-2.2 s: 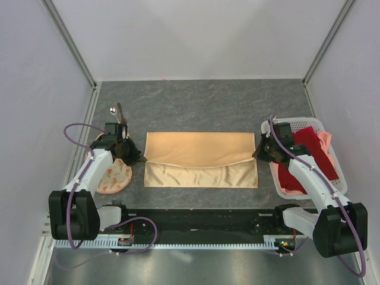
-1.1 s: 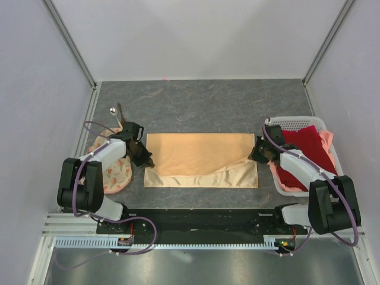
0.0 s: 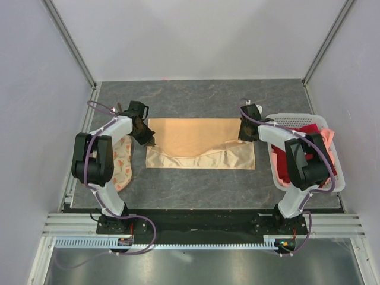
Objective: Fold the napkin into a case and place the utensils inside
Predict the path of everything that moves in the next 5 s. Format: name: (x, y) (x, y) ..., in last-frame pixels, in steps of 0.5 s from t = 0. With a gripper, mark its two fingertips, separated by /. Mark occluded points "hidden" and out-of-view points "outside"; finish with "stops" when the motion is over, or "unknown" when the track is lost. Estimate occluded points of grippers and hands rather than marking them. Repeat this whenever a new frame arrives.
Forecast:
peach cloth napkin: (201, 144) (201, 144) (200, 148) stops
robot's left gripper: (154, 145)/(154, 145) (149, 148)/(149, 148) (147, 150)/(147, 150) (145, 150)/(145, 150) (146, 164)/(146, 164) (146, 166)/(146, 166) (145, 164)/(145, 164) (146, 167)/(146, 167) (147, 170)/(147, 170) stops
robot's right gripper: (244, 138)/(244, 138) (247, 142)/(247, 142) (251, 146)/(251, 146) (252, 147)/(252, 147) (252, 158)/(252, 158) (252, 161)/(252, 161) (254, 160)/(254, 160) (253, 164)/(253, 164) (251, 169)/(251, 169) stops

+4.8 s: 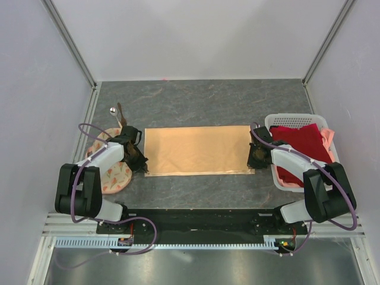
peach cloth napkin: (199, 151) (199, 151) (199, 153) (199, 153) (199, 153) (199, 153) (199, 153) (199, 153) (194, 151) (190, 149) (190, 149)
robot's left gripper: (147, 171)/(147, 171) (145, 169)/(145, 169) (145, 174)/(145, 174) (142, 176)/(147, 172) (150, 166)/(150, 166) (150, 173)/(150, 173) (160, 152)/(161, 151) (175, 148)/(176, 147) (170, 147)/(171, 146) (166, 143)/(168, 142) (180, 153)/(185, 152)
robot's right gripper: (250, 167)/(250, 167) (252, 166)/(252, 166) (253, 168)/(253, 168) (248, 167)/(256, 168) (246, 162)/(255, 164) (249, 168)/(252, 169) (242, 150)/(249, 151) (228, 148)/(241, 148) (235, 142)/(252, 143) (239, 146)/(246, 147) (239, 151)/(246, 151)

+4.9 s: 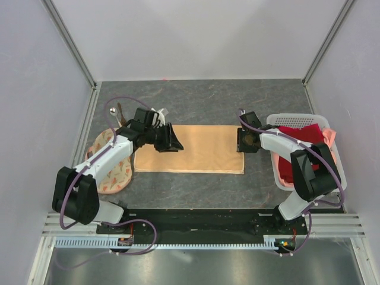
peach cloth napkin: (190, 149) (190, 148) (189, 147) (192, 148) (195, 149) (199, 148) (199, 148) (200, 149) (198, 151) (193, 151) (187, 151)
robot's left gripper: (178, 150)/(183, 148) (182, 154)/(187, 153) (182, 154)/(187, 153) (183, 154)/(187, 153) (194, 150)/(196, 149) (202, 149)/(203, 148) (203, 147)/(204, 146) (207, 149)/(208, 149) (213, 151)/(214, 150) (180, 154)/(181, 154) (174, 168)/(174, 168)
robot's right gripper: (239, 151)/(246, 151) (240, 152)/(246, 152) (238, 149)/(240, 149) (241, 149)/(241, 149) (246, 146)/(246, 146) (249, 142)/(249, 142) (247, 140)/(247, 140) (242, 139)/(242, 139) (235, 133)/(235, 133) (218, 132)/(218, 132) (190, 135)/(190, 135)

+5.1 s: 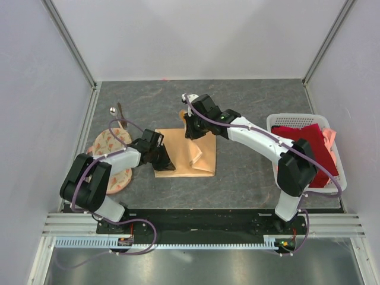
robot's left gripper: (174, 168)/(174, 168) (161, 159)/(161, 159) (161, 170)/(161, 170) (162, 170)/(162, 170) (162, 170)/(162, 170) (162, 170)/(162, 170) (156, 170)/(157, 169) (143, 144)/(145, 142) (157, 152)/(158, 151) (163, 155)/(165, 153) (160, 145)/(163, 143)
robot's right gripper: (187, 136)/(187, 136) (179, 140)/(179, 140) (174, 143)/(174, 143) (167, 144)/(167, 144) (163, 145)/(163, 145) (161, 146)/(161, 146) (160, 149)/(160, 149) (154, 154)/(160, 153) (181, 154)/(186, 154) (204, 168)/(206, 168) (206, 166)/(214, 165)

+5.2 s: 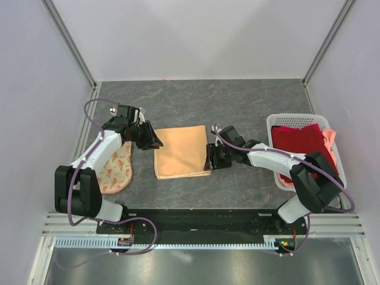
peach cloth napkin: (182, 152) (183, 152) (188, 154) (191, 154) (192, 152) (195, 148) (198, 145) (198, 146) (198, 151) (198, 155) (198, 156)
robot's left gripper: (159, 147)/(162, 145) (164, 149)/(166, 147) (170, 142)/(171, 141) (167, 136)/(168, 135) (161, 138)/(162, 137) (162, 140)/(163, 140) (170, 131)/(172, 131) (184, 151)/(185, 150) (185, 160)/(187, 160) (200, 172)/(202, 171) (195, 164)/(196, 164)
robot's right gripper: (205, 169)/(213, 168) (210, 172)/(212, 172) (220, 172)/(220, 172) (222, 170)/(222, 170) (223, 166)/(223, 166) (232, 151)/(234, 151) (220, 145)/(227, 144) (224, 164)/(224, 164) (226, 150)/(226, 150) (231, 147)/(242, 148) (224, 171)/(233, 173)

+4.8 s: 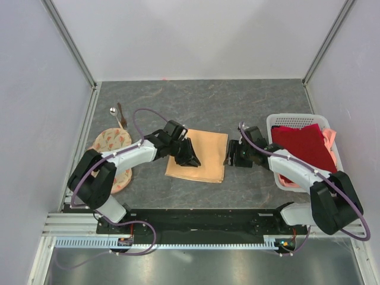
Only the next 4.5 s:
peach cloth napkin: (198, 156) (199, 157) (202, 160) stops
robot's left gripper: (198, 165)/(200, 164) (194, 173)/(195, 172) (199, 175)/(200, 175) (187, 176)/(188, 176) (179, 183)/(180, 183) (176, 183)/(178, 182) (174, 186)/(176, 185) stops
robot's right gripper: (225, 163)/(235, 164) (223, 171)/(233, 173) (232, 173)/(239, 174) (233, 179)/(238, 180) (231, 179)/(236, 180) (231, 179)/(236, 180) (231, 178)/(235, 179) (231, 178)/(235, 179) (232, 179)/(232, 179) (213, 164)/(213, 164)

